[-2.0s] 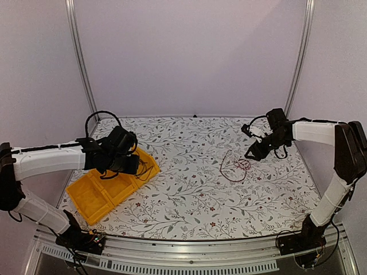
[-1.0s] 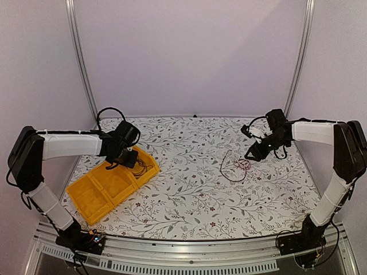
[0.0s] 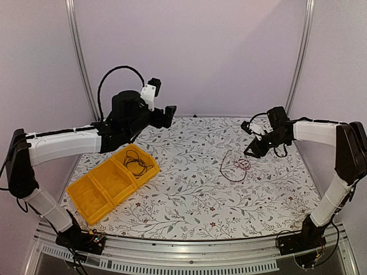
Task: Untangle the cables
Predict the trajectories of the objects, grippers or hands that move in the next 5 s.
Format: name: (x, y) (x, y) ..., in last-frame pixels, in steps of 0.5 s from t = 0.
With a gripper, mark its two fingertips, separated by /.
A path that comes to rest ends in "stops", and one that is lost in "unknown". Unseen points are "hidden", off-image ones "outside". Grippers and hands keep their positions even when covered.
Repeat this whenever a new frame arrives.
dark red cable: (232, 169) (232, 169) (231, 169) (229, 165) (229, 148) (231, 146) (229, 151) (226, 155) (221, 154) (197, 137) (143, 138)
thin red cable: (243, 164) (243, 164) hidden (237, 166) (233, 168) stops
robot's left gripper: (153, 100)/(175, 107) (176, 126)/(191, 131) (177, 128)/(192, 133) (183, 134)/(199, 142) (200, 149)/(216, 170) (209, 147)/(224, 160) (204, 144)/(217, 145) (211, 157)/(219, 154) (215, 155)/(215, 155) (189, 137)/(189, 137) (134, 135)/(134, 135)
robot's right gripper: (245, 153)/(251, 146) (238, 163)/(241, 158) (229, 185)/(231, 177) (229, 179)/(229, 178) (233, 145)/(233, 145) (236, 146)/(236, 146) (232, 156)/(232, 156) (229, 161)/(229, 161) (228, 165)/(228, 164) (232, 167)/(233, 160) (235, 169)/(237, 162)

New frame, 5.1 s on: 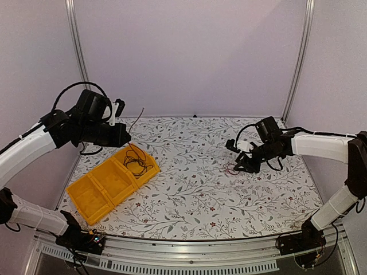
dark red cable: (136, 139) (116, 166) (112, 179) (113, 181) (110, 181) (112, 181) (116, 181) stops
robot's left gripper: (130, 139)/(130, 139) (107, 162)/(107, 162) (105, 175)/(105, 175) (101, 174)/(102, 174) (100, 184)/(101, 184) (103, 184)/(104, 184) (110, 183)/(111, 183) (103, 162)/(115, 163) (142, 122)/(155, 127) (153, 125)/(166, 131) (143, 113)/(152, 109)
robot's right gripper: (235, 169)/(237, 162) (235, 169)/(237, 162) (235, 170)/(237, 162) (235, 170)/(237, 163) (235, 172)/(236, 165) (235, 172)/(237, 165) (236, 173)/(237, 165) (235, 173)/(237, 165) (237, 165)/(239, 158) (228, 172)/(230, 166) (225, 169)/(227, 163)

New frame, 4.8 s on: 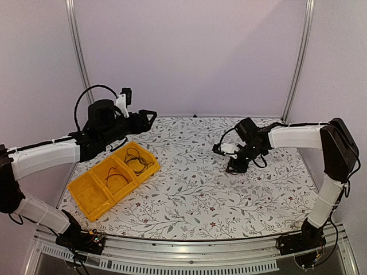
thin red cable: (232, 169) (231, 168) (231, 167) (227, 158) (225, 155) (225, 163) (218, 162) (177, 148) (130, 150) (116, 161) (115, 169)
robot's left gripper: (141, 116)/(155, 114) (158, 121)/(160, 120) (155, 121)/(159, 121) (167, 124)/(173, 131) (204, 153)/(214, 169) (212, 141)/(223, 155) (219, 147)/(220, 147) (177, 120)/(177, 120) (119, 137)/(120, 138) (103, 152)/(104, 152) (105, 160)/(105, 160)
robot's right gripper: (227, 171)/(229, 166) (225, 171)/(228, 166) (226, 167)/(226, 166) (226, 151)/(227, 151) (231, 150)/(231, 150) (231, 159)/(231, 159) (230, 163)/(230, 162) (231, 177)/(231, 172) (232, 175)/(233, 170) stops

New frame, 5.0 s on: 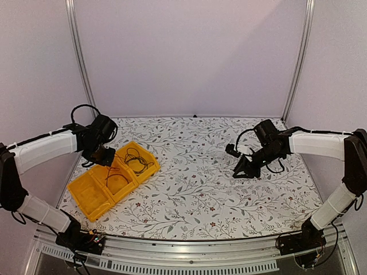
thin red cable: (115, 168) (114, 176) (116, 183) (117, 184) (117, 184) (117, 184) (117, 184) (117, 184) hidden hidden hidden
white cable: (231, 160) (231, 160) (231, 160) (231, 160) (231, 160) (231, 160) (229, 158) (227, 155) (230, 141) (238, 119) (244, 109)
white cable: (229, 159) (229, 159) (229, 159) (229, 159) (229, 159) (229, 159) (228, 157) (227, 156) (228, 142) (231, 118) (235, 118)
robot's left gripper: (105, 160)/(105, 160) (100, 161)/(101, 161) (97, 167)/(108, 169) (143, 113)/(153, 117) (160, 132)/(169, 138) (169, 136)/(178, 142) (176, 140)/(183, 147) (208, 142)/(217, 148) (228, 145)/(228, 145) (237, 131)/(238, 132) (225, 152)/(227, 153)
robot's right gripper: (234, 176)/(235, 171) (234, 177)/(235, 171) (234, 177)/(235, 172) (238, 162)/(241, 157) (232, 153)/(235, 147) (222, 161)/(225, 155) (224, 152)/(224, 152) (228, 138)/(228, 138) (230, 145)/(230, 144) (240, 110)/(240, 109) (258, 87)/(258, 87)

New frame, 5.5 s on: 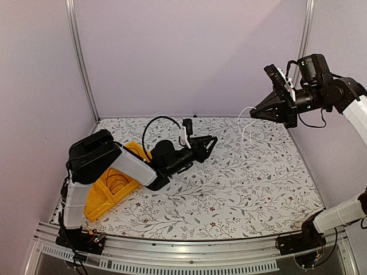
white cable: (246, 124) (238, 142) (235, 150) (235, 152) (233, 155) (201, 133) (136, 145) (84, 163) (79, 179) (90, 199) (92, 199)
robot's left gripper: (211, 137)/(216, 138) (199, 132)/(206, 137) (215, 151)/(222, 160) (227, 151)/(233, 161) (233, 157)/(233, 158) (200, 129)/(200, 130) (120, 131)/(121, 131) (66, 146)/(66, 146) (67, 159)/(69, 158) (81, 179)/(81, 179) (109, 148)/(125, 152)
robot's right gripper: (251, 114)/(251, 114) (245, 134)/(245, 133) (241, 142)/(241, 142) (241, 142)/(240, 141) (240, 146)/(240, 145) (240, 164)/(239, 155) (237, 169)/(238, 160) (237, 170)/(238, 162) stops

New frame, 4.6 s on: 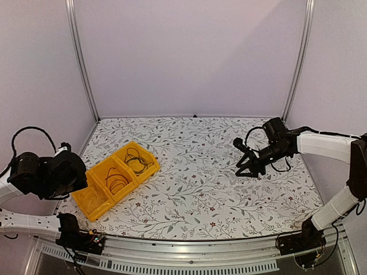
white cable: (241, 166) (241, 166) (241, 166) (241, 166) (241, 166) (241, 166) (240, 166) (232, 163) (222, 158) stops
robot's left gripper: (83, 177)/(86, 177) (121, 140)/(137, 144) (150, 133)/(161, 135) (151, 131)/(161, 133) (151, 131)/(161, 133) (152, 131)/(161, 133) (155, 131)/(164, 134) (207, 146)/(219, 156) (223, 146)/(231, 151) (208, 151)/(208, 151) (196, 138)/(204, 146)
robot's right gripper: (237, 174)/(237, 166) (238, 161)/(241, 154) (241, 153)/(246, 147) (240, 161)/(245, 156) (240, 160)/(245, 155) (238, 165)/(242, 160) (240, 164)/(240, 164) (236, 156)/(236, 155) (233, 153)/(234, 153) (236, 147)/(236, 147) (235, 149)/(235, 149)

